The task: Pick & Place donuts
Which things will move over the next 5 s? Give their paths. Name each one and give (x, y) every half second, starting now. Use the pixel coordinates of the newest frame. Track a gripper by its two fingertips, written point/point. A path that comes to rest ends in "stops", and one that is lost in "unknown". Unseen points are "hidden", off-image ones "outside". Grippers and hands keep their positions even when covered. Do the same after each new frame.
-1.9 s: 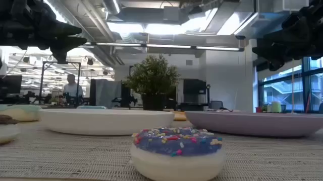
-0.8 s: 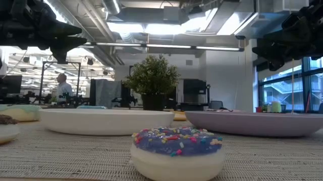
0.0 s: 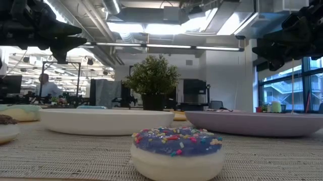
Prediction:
pink frosted donut: (225, 115) (225, 115) (225, 115) (225, 115) (225, 115) (227, 114) (231, 112) (231, 106) (225, 92) (228, 101) (233, 115)
robot's left gripper: (86, 41)/(82, 33) (86, 41)/(82, 33) (87, 43)/(84, 35) (88, 44)/(87, 36) (88, 42)/(88, 33) (88, 42)/(88, 34) (88, 46)/(88, 38) stops
robot's right gripper: (262, 39)/(252, 51) (260, 38)/(252, 52) (250, 31)/(247, 45) (243, 57)/(247, 69) (231, 88)/(241, 95) (229, 113)/(240, 115) (235, 119)/(241, 120) (225, 98)/(227, 98) (225, 88)/(227, 90) (231, 107)/(234, 109) (232, 112)/(241, 116)

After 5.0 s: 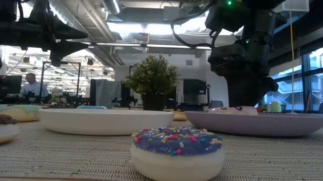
robot's left gripper: (88, 46)/(88, 37) (88, 46)/(88, 38) (88, 46)/(88, 37) (88, 44)/(87, 36) (88, 44)/(87, 35) (88, 43)/(87, 35) (88, 43)/(87, 34) (90, 46)/(88, 39) (91, 51)/(90, 44) stops
robot's right gripper: (232, 112)/(241, 116) (233, 90)/(244, 97) (251, 52)/(258, 65) outside outside outside outside outside outside outside outside

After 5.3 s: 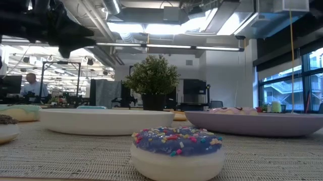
small chocolate sprinkle donut: hidden hidden hidden hidden hidden hidden hidden hidden hidden (129, 66) (133, 101)
robot's left gripper: (97, 42)/(95, 35) (127, 9)/(124, 4) outside outside outside outside outside outside outside (127, 67)/(127, 67) (133, 99)/(132, 99)
robot's right gripper: outside outside/(225, 1) outside outside outside outside outside outside (175, 15)/(178, 28) (184, 44)/(190, 51) (187, 45)/(193, 52)

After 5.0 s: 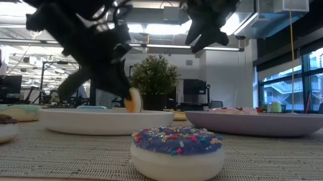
small chocolate sprinkle donut: (133, 101) (132, 109) (132, 110) (126, 112) (118, 117) stops
green frosted donut: (17, 113) (17, 113) (17, 113) (17, 113) (17, 113) (17, 113) (17, 113) (17, 113) (17, 113) (17, 113) (60, 95)
robot's left gripper: (133, 99)/(132, 99) (133, 105)/(132, 107) (132, 106)/(128, 111) (126, 101)/(118, 108) (96, 80)/(87, 77) (46, 70)/(49, 64) (12, 89)/(18, 89) (13, 93)/(20, 94) (13, 93)/(24, 94) outside/(12, 114) (37, 112)/(42, 111)
robot's right gripper: (187, 45)/(193, 52) (188, 45)/(194, 52) (188, 45)/(193, 52) (193, 48)/(198, 54) (193, 48)/(198, 54) (191, 47)/(196, 54) (188, 45)/(193, 51) (187, 44)/(192, 51) (187, 44)/(192, 51) (187, 44)/(191, 51) (184, 39)/(188, 46)

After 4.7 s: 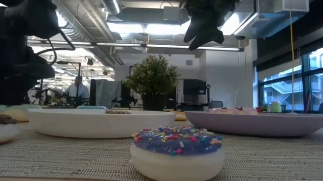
pink frosted donut: (233, 115) (233, 115) (233, 115) (233, 115) (233, 115) (233, 115) (233, 115) (233, 115) (233, 115) (252, 116) (252, 116)
green frosted donut: (18, 113) (88, 83) (130, 14) (148, 5) (159, 0) (161, 0) (162, 2) (181, 21) (257, 44) (304, 95) (295, 101)
purple plate: (256, 123) (256, 123) (256, 123) (256, 123) (256, 123) (256, 123) (256, 123) (256, 123) (256, 123) (274, 125) (275, 125)
robot's left gripper: outside/(10, 117) (91, 85)/(93, 83) (128, 19)/(129, 18) (146, 7)/(148, 6) (151, 8)/(153, 7) (153, 7)/(155, 6) (152, 4)/(156, 3) outside outside outside outside
robot's right gripper: (186, 43)/(190, 50) (175, 27)/(179, 35) outside/(161, 4) outside/(172, 0) outside/(174, 0) outside outside outside (251, 32)/(251, 33) (299, 78)/(298, 78) (283, 86)/(282, 87)

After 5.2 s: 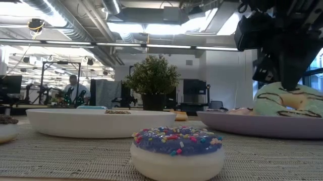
light blue frosted donut: (92, 111) (92, 111) (92, 111) (92, 111) (92, 111) (92, 111) (98, 107) (132, 54) (152, 12) (155, 0) (158, 0)
robot's left gripper: outside outside (162, 6)/outside (100, 73)/(113, 68) (86, 87)/(101, 85) (76, 108)/(92, 107) (86, 113)/(93, 112) (140, 63)/(142, 61) (147, 5)/(148, 3) outside outside
robot's right gripper: (285, 90)/(284, 92) (286, 86)/(276, 95) (244, 55)/(242, 58) (253, 47)/(250, 51) (243, 46)/(242, 49) (237, 49)/(237, 51) (236, 50)/(236, 52) (188, 8)/(192, 19) outside outside outside

